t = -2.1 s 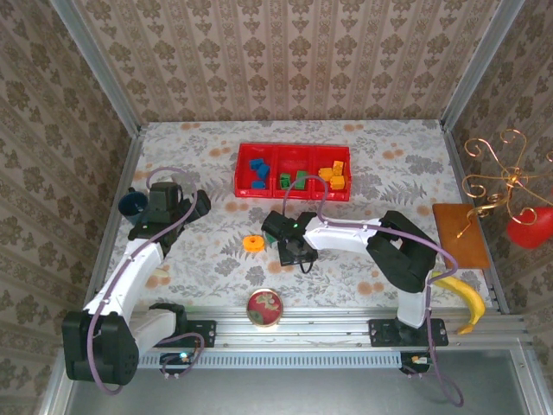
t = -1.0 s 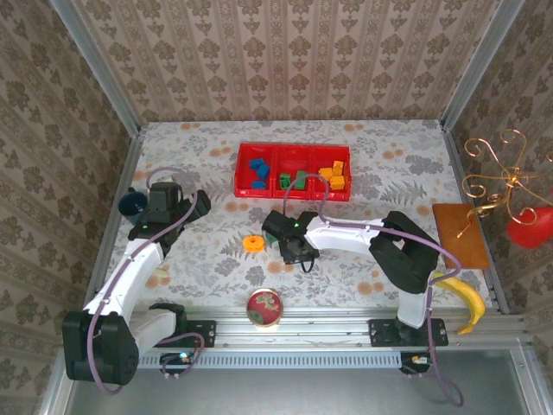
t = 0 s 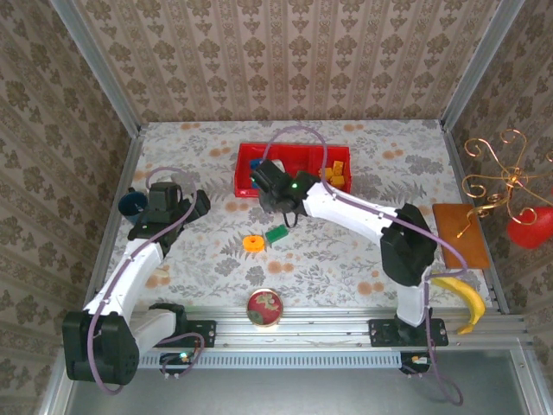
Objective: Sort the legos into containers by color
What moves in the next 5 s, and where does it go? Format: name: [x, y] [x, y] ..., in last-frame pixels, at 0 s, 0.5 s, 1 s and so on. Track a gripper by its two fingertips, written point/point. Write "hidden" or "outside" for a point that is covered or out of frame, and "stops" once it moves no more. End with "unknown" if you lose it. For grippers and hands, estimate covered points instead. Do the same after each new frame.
robot's right gripper: [270, 200]/[280, 198] [252, 172]/[261, 169] [251, 169]/[260, 166] [248, 169]/[264, 163] [252, 181]/[271, 172] [260, 224]/[279, 212] [244, 257]/[264, 239] [242, 256]/[261, 233] [245, 255]/[261, 230] [245, 259]/[258, 239] [249, 263]/[260, 246]

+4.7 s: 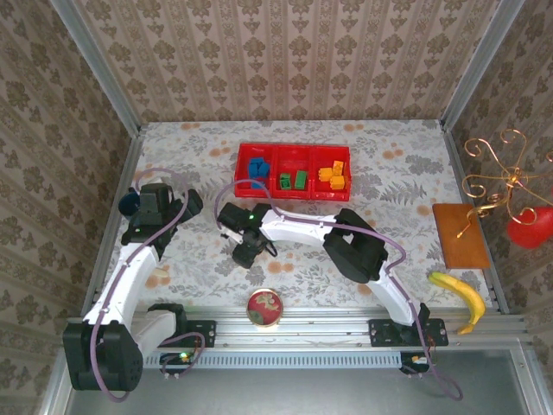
rounded orange lego brick: hidden hidden [251, 252] [252, 250] [257, 245] hidden hidden [332, 172] stops
robot's left gripper: [165, 213]/[192, 198] [165, 213]/[192, 198] [165, 213]/[193, 198] [165, 213]/[193, 198] [165, 213]/[192, 198] [165, 213]/[192, 198] [166, 212]/[193, 198] [188, 205]/[217, 197] [219, 203]/[248, 207] [247, 207]/[269, 220] [265, 222]/[279, 236]
robot's right gripper: [246, 260]/[258, 242] [249, 263]/[260, 247] [245, 257]/[258, 243] [248, 252]/[257, 243] [255, 235]/[264, 227] [299, 191]/[311, 187] [332, 167]/[344, 166] [329, 158]/[341, 157] [326, 160]/[340, 159] [327, 161]/[346, 160] [334, 176]/[361, 176]

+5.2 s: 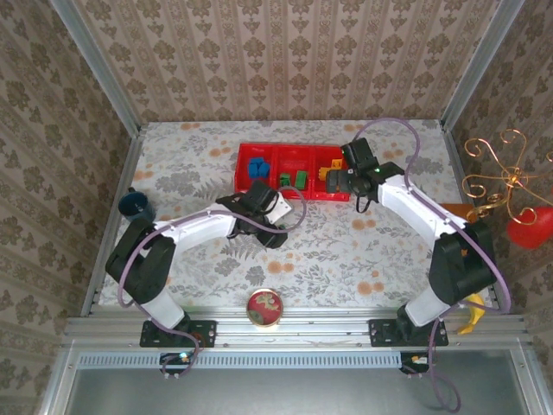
green lego brick: [276, 233] [276, 233] hidden hidden hidden hidden hidden [286, 168] [288, 168] hidden [289, 163]
robot's left gripper: [269, 225]/[281, 238] [269, 228]/[281, 241] [268, 229]/[279, 241] [273, 234]/[278, 240] [273, 231]/[278, 238] [273, 218]/[279, 224] [277, 184]/[284, 190] [285, 157]/[292, 160] [285, 154]/[296, 158] [279, 153]/[294, 159] [225, 159]/[257, 165]
robot's right gripper: [334, 183]/[365, 183] [347, 188]/[380, 192] [350, 190]/[383, 195] [350, 190]/[383, 195] [351, 190]/[383, 195] [352, 189]/[385, 195] [353, 193]/[386, 198] [354, 195]/[387, 201] [355, 196]/[388, 203] [358, 197]/[391, 203] [365, 198]/[398, 206]

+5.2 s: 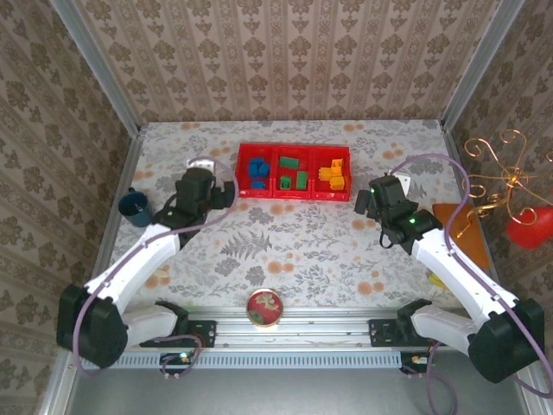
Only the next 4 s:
robot's left gripper: [193, 182]/[226, 184] [150, 204]/[183, 196] [157, 197]/[189, 194] [174, 196]/[203, 199] [169, 196]/[198, 198] stops
robot's right gripper: [367, 198]/[400, 206] [366, 196]/[399, 201] [370, 190]/[403, 193] [379, 189]/[412, 193] [376, 189]/[407, 191] [372, 192]/[402, 193] [367, 192]/[396, 192] [367, 192]/[396, 191] unknown

